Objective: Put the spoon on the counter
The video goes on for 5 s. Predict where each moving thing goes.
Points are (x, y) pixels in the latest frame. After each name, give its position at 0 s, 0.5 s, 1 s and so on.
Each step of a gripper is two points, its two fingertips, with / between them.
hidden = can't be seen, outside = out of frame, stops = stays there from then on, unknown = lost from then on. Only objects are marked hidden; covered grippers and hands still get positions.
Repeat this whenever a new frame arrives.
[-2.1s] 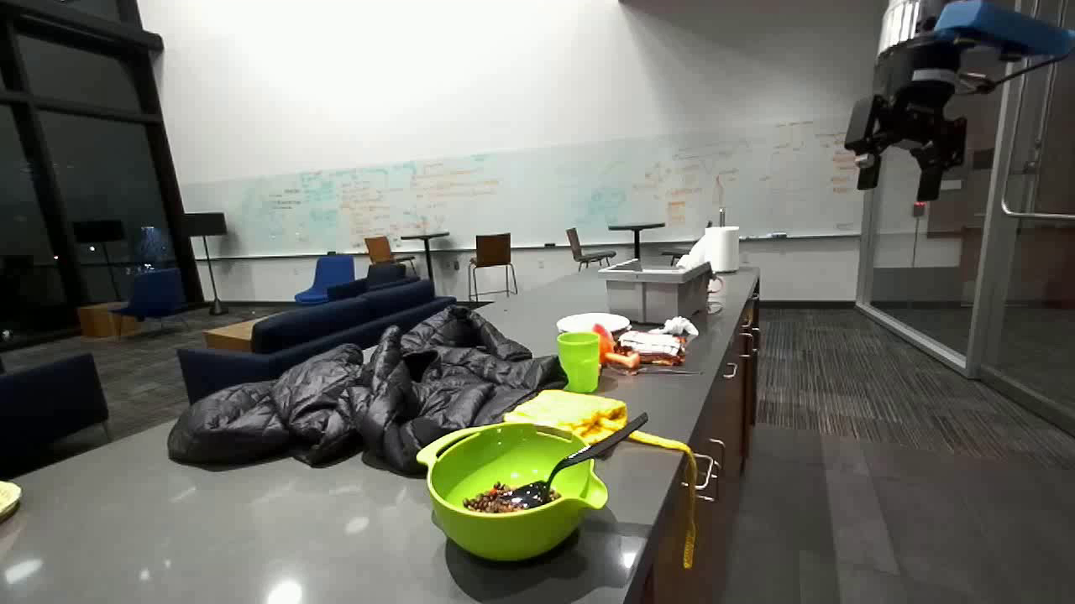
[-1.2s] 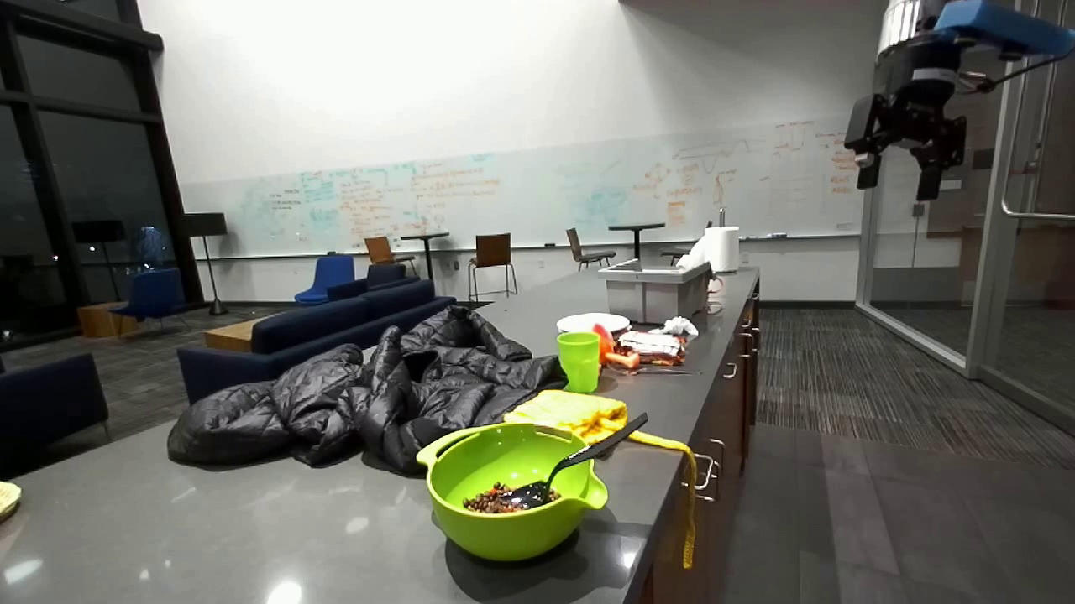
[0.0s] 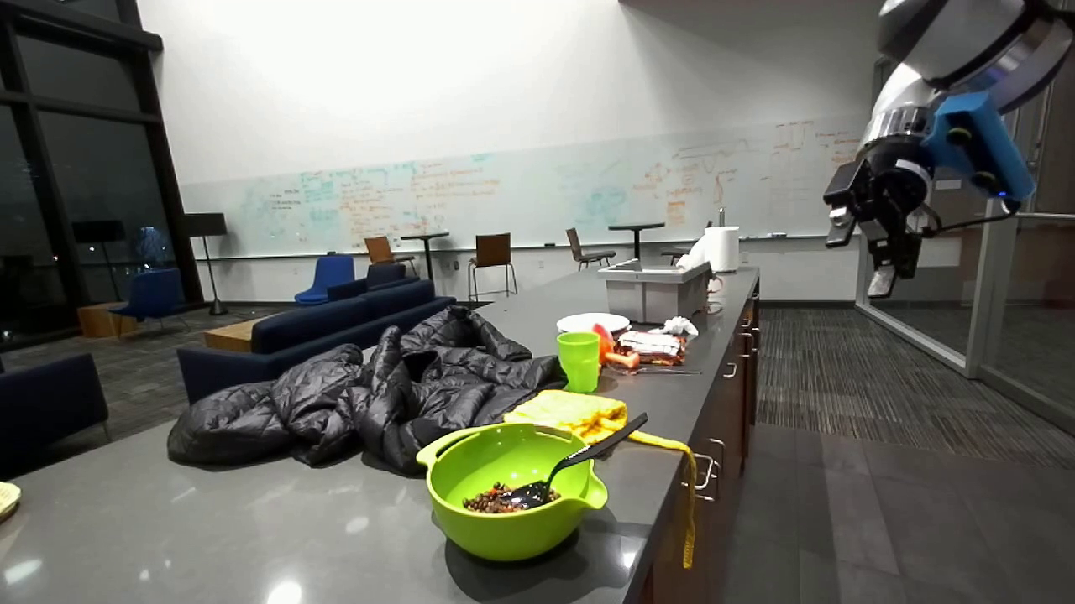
gripper: (877, 298)/(839, 250) (801, 336)/(765, 291) (721, 357)/(681, 314) (704, 367)/(662, 326) (714, 369)/(676, 329) (717, 382)/(686, 342) (692, 402)/(663, 360) (674, 425)/(644, 382) (659, 442)/(628, 399) (641, 447)/(611, 401) (652, 454)/(616, 398)

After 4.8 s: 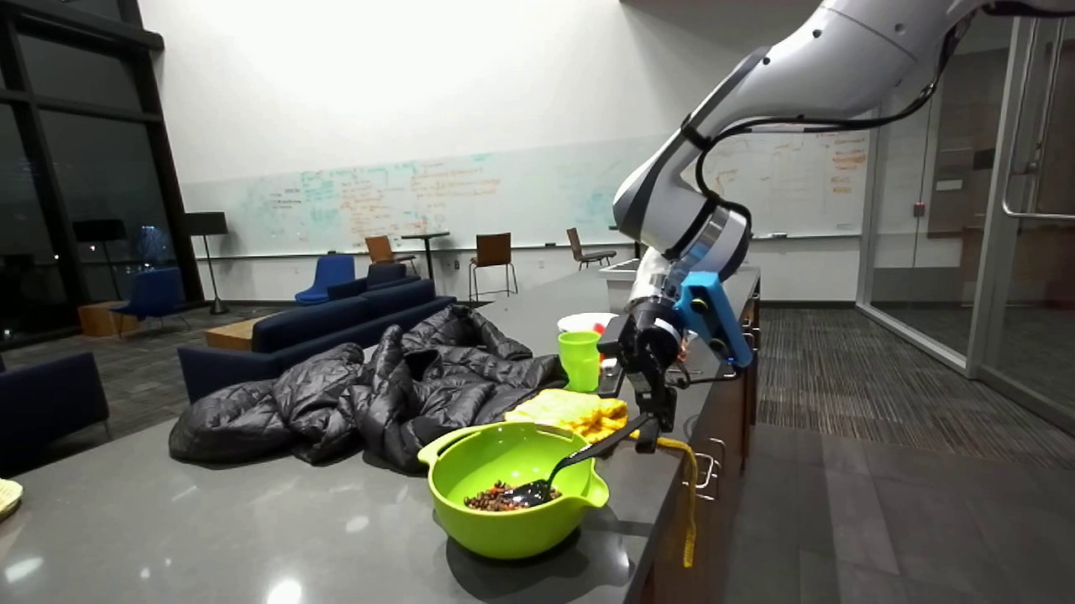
black slotted spoon: (571, 463) (571, 463) (571, 463) (571, 463) (571, 463) (529, 448) (523, 441) (526, 425) (552, 358) (586, 326) (614, 328)
gripper: (643, 452)/(610, 401) (660, 454)/(623, 395) (660, 459)/(623, 400) (651, 463)/(617, 408) (632, 456)/(611, 421) (615, 434)/(613, 430) (613, 429)/(611, 427) (613, 416)/(611, 414) (619, 357)/(618, 355) (649, 324)/(648, 322) (675, 328)/(675, 327)

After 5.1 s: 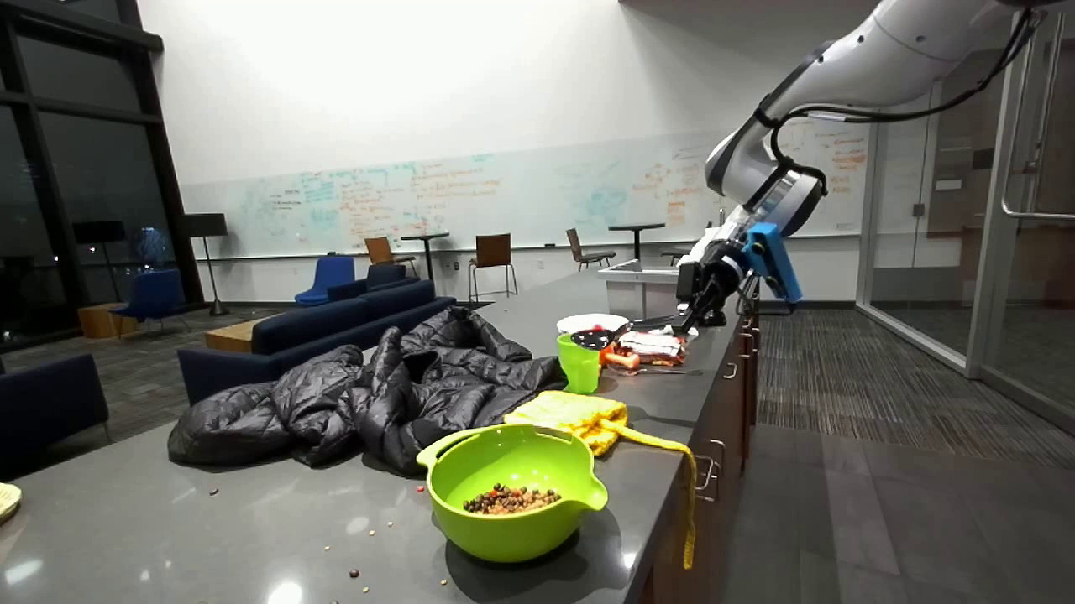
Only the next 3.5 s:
black slotted spoon: (621, 331) (624, 347) (627, 363) (629, 377) (633, 390) (633, 392) (634, 399) (635, 404)
gripper: (680, 333)/(679, 331) (678, 349)/(677, 347) (675, 372)/(675, 370) (673, 387)/(671, 383) (675, 396)/(662, 368) (678, 399)/(658, 358) (662, 403)/(639, 370) (646, 391)/(623, 361)

